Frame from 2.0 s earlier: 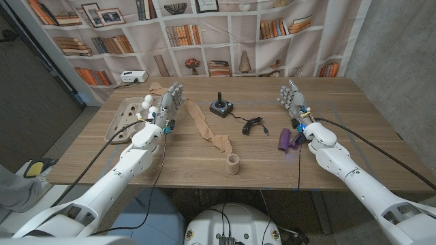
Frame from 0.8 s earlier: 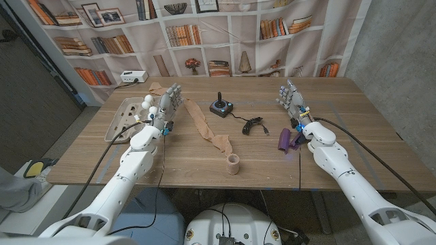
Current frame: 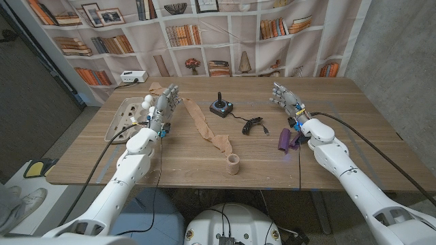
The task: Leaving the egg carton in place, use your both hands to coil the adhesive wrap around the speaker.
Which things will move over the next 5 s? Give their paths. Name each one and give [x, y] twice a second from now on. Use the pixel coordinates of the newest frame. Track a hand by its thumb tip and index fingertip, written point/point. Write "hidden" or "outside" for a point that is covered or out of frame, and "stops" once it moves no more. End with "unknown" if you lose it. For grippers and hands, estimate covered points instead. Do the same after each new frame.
right robot hand: [275, 83]/[275, 88] [273, 82]/[273, 86] [273, 84]/[275, 86] [268, 83]/[273, 82] [264, 83]/[271, 78] [260, 83]/[269, 77] [258, 84]/[266, 75] [255, 84]/[263, 73] [253, 84]/[261, 73] [251, 84]/[259, 72] [250, 84]/[258, 71]

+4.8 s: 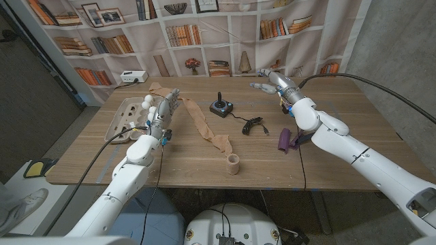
right robot hand: [250, 84]/[258, 71] [249, 84]/[257, 71] [248, 84]/[255, 70] [246, 84]/[254, 70] [244, 86]/[250, 71] [242, 87]/[246, 72] [238, 88]/[243, 73] [235, 88]/[239, 74] [233, 89]/[237, 75] [231, 89]/[235, 75] [230, 90]/[232, 76]

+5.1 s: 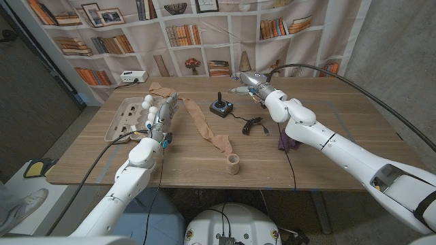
right robot hand: [229, 91]/[232, 76] [228, 91]/[231, 77] [228, 93]/[231, 78] [227, 94]/[230, 78] [226, 95]/[228, 79] [224, 95]/[225, 80] [223, 96]/[223, 81] [223, 97]/[222, 82] [222, 97]/[220, 82] [221, 98]/[218, 83] [221, 99]/[216, 84]

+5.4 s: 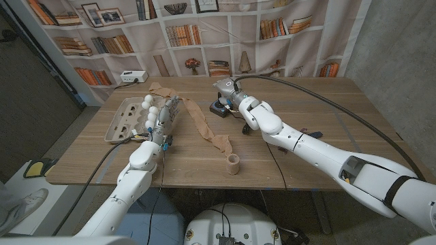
right robot hand: [220, 100]/[214, 85] [221, 101]/[213, 86] [221, 101]/[213, 88] [221, 103]/[212, 89] [221, 103]/[211, 91] [220, 104]/[210, 93] [220, 104]/[209, 95] [220, 104]/[210, 96] [220, 104]/[211, 96] stops

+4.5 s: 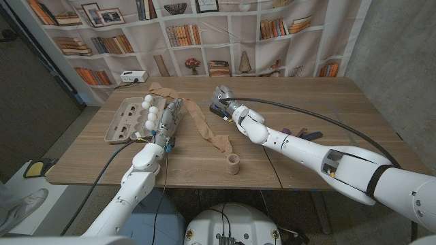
black joystick with cable: [221, 107] [221, 107] [221, 107] [221, 107] [220, 107] [221, 106] [222, 102] [223, 96] [227, 91] [231, 86] [237, 82]
right robot hand: [220, 103]/[213, 97] [220, 103]/[214, 98] [220, 103]/[215, 98] [220, 103]/[215, 99] [220, 103]/[215, 99] [222, 102]/[217, 97] [225, 98]/[220, 93] [228, 94]/[223, 88] [232, 89]/[228, 84] [237, 85]/[233, 79] [243, 81]/[239, 74]

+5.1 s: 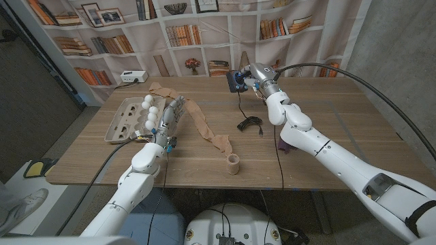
black joystick with cable: [238, 81] [242, 79] [243, 79] [244, 79] [246, 80] [248, 80] [250, 80] [252, 80] [253, 79] [255, 79] [257, 77]
left robot hand: [180, 96]/[183, 97] [180, 95]/[183, 96] [179, 95]/[183, 96] [179, 95]/[182, 96] [179, 94]/[182, 95] [180, 94]/[182, 94] [180, 94]/[182, 92] [181, 93]/[182, 90] [182, 92]/[182, 87] [185, 94]/[184, 86] [191, 97]/[189, 87]
right robot hand: [245, 80]/[240, 73] [249, 79]/[244, 72] [252, 77]/[247, 71] [253, 77]/[248, 72] [255, 77]/[250, 72] [258, 77]/[252, 73] [260, 78]/[253, 73] [261, 78]/[255, 72] [263, 78]/[257, 72] [265, 77]/[259, 72] [266, 76]/[261, 71]

